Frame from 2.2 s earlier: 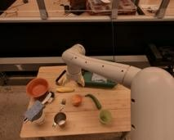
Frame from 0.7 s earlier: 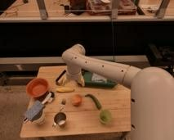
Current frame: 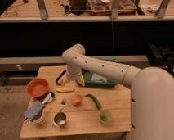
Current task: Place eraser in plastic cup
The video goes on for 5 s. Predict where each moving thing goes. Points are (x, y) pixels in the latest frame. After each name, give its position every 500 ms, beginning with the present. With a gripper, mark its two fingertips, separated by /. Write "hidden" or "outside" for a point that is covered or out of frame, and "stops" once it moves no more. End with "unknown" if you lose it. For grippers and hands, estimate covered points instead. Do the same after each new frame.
robot's right gripper: (81, 85)/(64, 85) (87, 84)/(70, 82) (91, 80)/(75, 75) (83, 72)/(68, 66) (80, 71)/(66, 65) (76, 73)/(62, 67) (68, 76)/(55, 68) (68, 76)/(56, 68) (69, 78)/(57, 70) (66, 78)/(57, 72) (63, 76)/(60, 74)

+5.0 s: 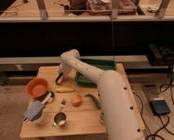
black and white eraser: (61, 77) (61, 76) (64, 81) (73, 88) (87, 92) (101, 96) (106, 103) (108, 113) (108, 116) (106, 117) (106, 118)
robot's right gripper: (63, 76)/(60, 74) (62, 72)/(60, 70) (65, 75)/(63, 74) (74, 84)/(72, 83) (96, 89)/(93, 89) (103, 91)/(101, 91) (104, 94)/(101, 93) (108, 106)/(105, 106) (107, 111)/(105, 110) (109, 112)/(101, 111) (114, 112)/(94, 110)

